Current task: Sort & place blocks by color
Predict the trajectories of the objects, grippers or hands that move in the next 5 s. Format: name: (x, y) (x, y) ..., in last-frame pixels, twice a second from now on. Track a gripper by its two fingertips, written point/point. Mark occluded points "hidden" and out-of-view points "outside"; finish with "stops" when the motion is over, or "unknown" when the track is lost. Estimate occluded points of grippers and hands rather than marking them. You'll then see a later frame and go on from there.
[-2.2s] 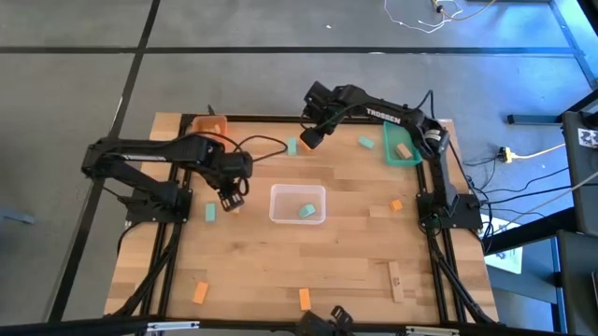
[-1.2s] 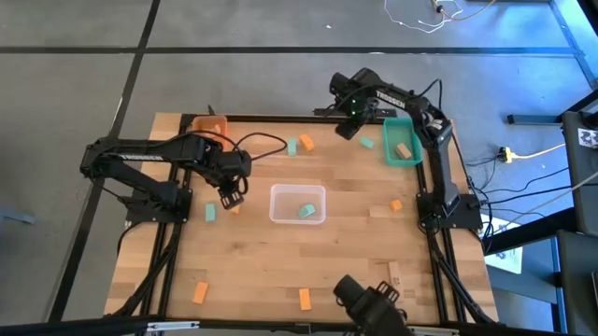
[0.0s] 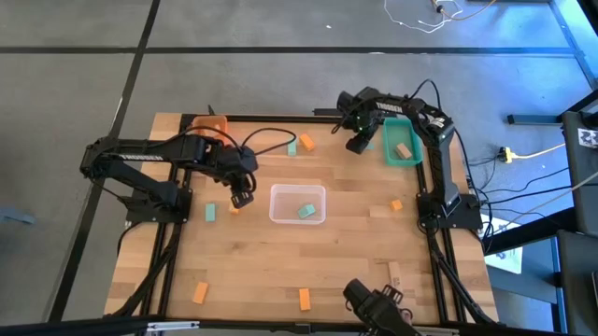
teal block: (366, 143) (366, 143) hidden hidden (305, 199) (302, 206) (295, 197) stops
robot's left gripper: (248, 179)/(251, 186) (249, 179)/(252, 186) (249, 178)/(252, 186) (249, 174)/(252, 181) (248, 170)/(251, 177) (242, 171)/(246, 178) (214, 180)/(221, 183) (205, 197)/(213, 199) (203, 211)/(211, 212) stops
robot's right gripper: (364, 147)/(369, 140) (362, 148)/(365, 144) (345, 152)/(347, 147) (310, 185)/(309, 179) (306, 204)/(304, 199) (304, 206)/(300, 198) (305, 181)/(302, 173) (306, 159)/(303, 150) (307, 154)/(305, 145) stops

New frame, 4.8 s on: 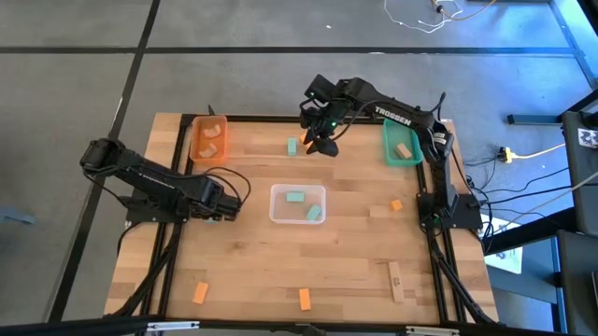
robot's left gripper: (204, 215)/(212, 216) (204, 215)/(212, 217) (200, 215)/(209, 215) (205, 213)/(213, 213) (207, 212)/(215, 211) (205, 213)/(213, 212) (203, 213)/(211, 212) (203, 214)/(210, 213) (215, 203)/(222, 203) (266, 183)/(271, 186) (293, 207)/(297, 211)
robot's right gripper: (307, 154)/(305, 145) (307, 153)/(304, 144) (307, 153)/(304, 144) (306, 153)/(304, 144) (305, 153)/(303, 143) (305, 152)/(303, 143) (305, 152)/(303, 143) (305, 152)/(303, 143) (314, 137)/(312, 127) (325, 120)/(324, 109) (331, 116)/(330, 106)

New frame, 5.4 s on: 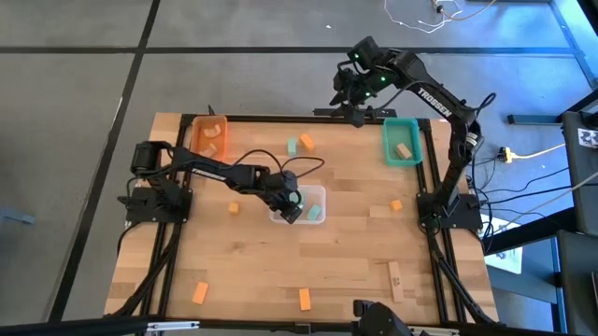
robot's left gripper: (291, 210)/(296, 215) (292, 198)/(298, 204) (275, 158)/(282, 164) (262, 149)/(269, 156) (251, 161)/(258, 167) (228, 193)/(239, 195) (230, 205)/(240, 209) (230, 202)/(240, 207) (228, 203)/(238, 207) (230, 205)/(240, 209) (233, 207)/(242, 211)
robot's right gripper: (331, 116)/(331, 106) (332, 118)/(332, 108) (328, 118)/(334, 110) (319, 120)/(326, 114) stops

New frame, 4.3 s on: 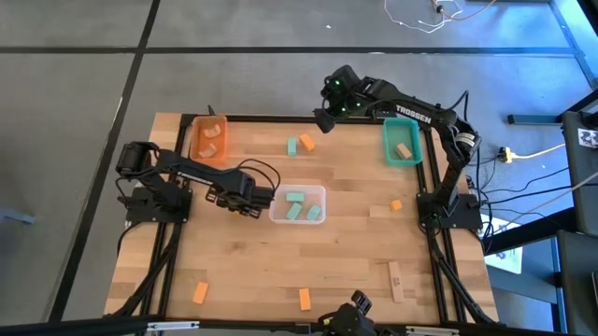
robot's left gripper: (229, 204)/(240, 208) (231, 207)/(241, 211) (233, 206)/(239, 210) (233, 187)/(239, 191) (235, 164)/(241, 168) (237, 150)/(243, 154) (239, 147)/(244, 152) (242, 164)/(247, 169) (241, 173)/(246, 179) stops
robot's right gripper: (318, 119)/(324, 113) (318, 119)/(324, 113) (322, 115)/(329, 109) (332, 110)/(337, 101) (349, 126)/(351, 116) (352, 126)/(354, 116) (354, 122)/(361, 114) (382, 118)/(393, 114) (398, 136)/(409, 132) (395, 146)/(405, 142) (394, 150)/(404, 147)

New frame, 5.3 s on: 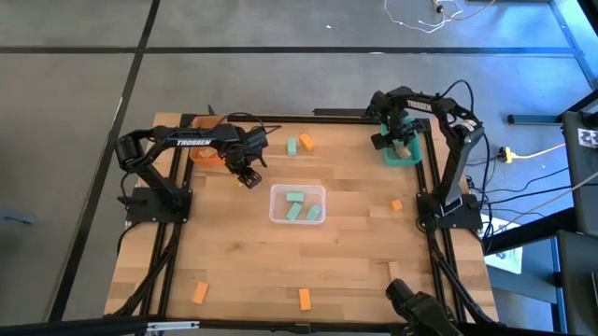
natural wood block: (404, 151) (398, 149) hidden hidden hidden hidden (306, 139) (310, 146) (311, 152) (309, 155) (308, 157)
robot's left gripper: (242, 175)/(247, 181) (242, 175)/(247, 181) (242, 175)/(247, 181) (246, 171)/(251, 177) (259, 143)/(262, 152) (275, 126)/(274, 137) (288, 134)/(285, 143) (295, 142)/(291, 150) (305, 149)/(301, 157) (310, 151)/(306, 158) (311, 152)/(307, 159)
robot's right gripper: (395, 151)/(404, 147) (392, 152)/(400, 148) (392, 143)/(398, 140) (371, 118)/(376, 114) (325, 111)/(327, 106) (315, 133)/(313, 126) (305, 146)/(303, 140) (308, 153)/(306, 146) (313, 157)/(312, 151) (311, 162)/(309, 155) (311, 163)/(309, 156)

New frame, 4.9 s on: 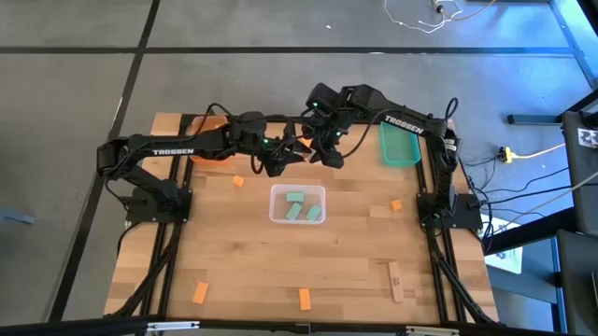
natural wood block: (308, 157) (308, 159) (307, 160) (308, 158) (301, 145) (268, 118) hidden hidden hidden (213, 150) (213, 150)
robot's left gripper: (311, 152)/(307, 159) (314, 157)/(309, 163) (313, 156)/(309, 161) (312, 154)/(309, 159) (301, 142)/(299, 148) (248, 115)/(250, 122) (214, 137)/(219, 142) (215, 140)/(220, 146) (216, 137)/(224, 145) (232, 141)/(240, 149) (234, 143)/(242, 151)
robot's right gripper: (311, 163)/(309, 156) (310, 169)/(308, 162) (311, 168)/(309, 162) (312, 167)/(310, 159) (322, 150)/(320, 137) (333, 107)/(335, 93) (333, 101)/(336, 87) (333, 101)/(337, 87) (334, 102)/(337, 88) (327, 118)/(334, 109) (310, 130)/(318, 122)

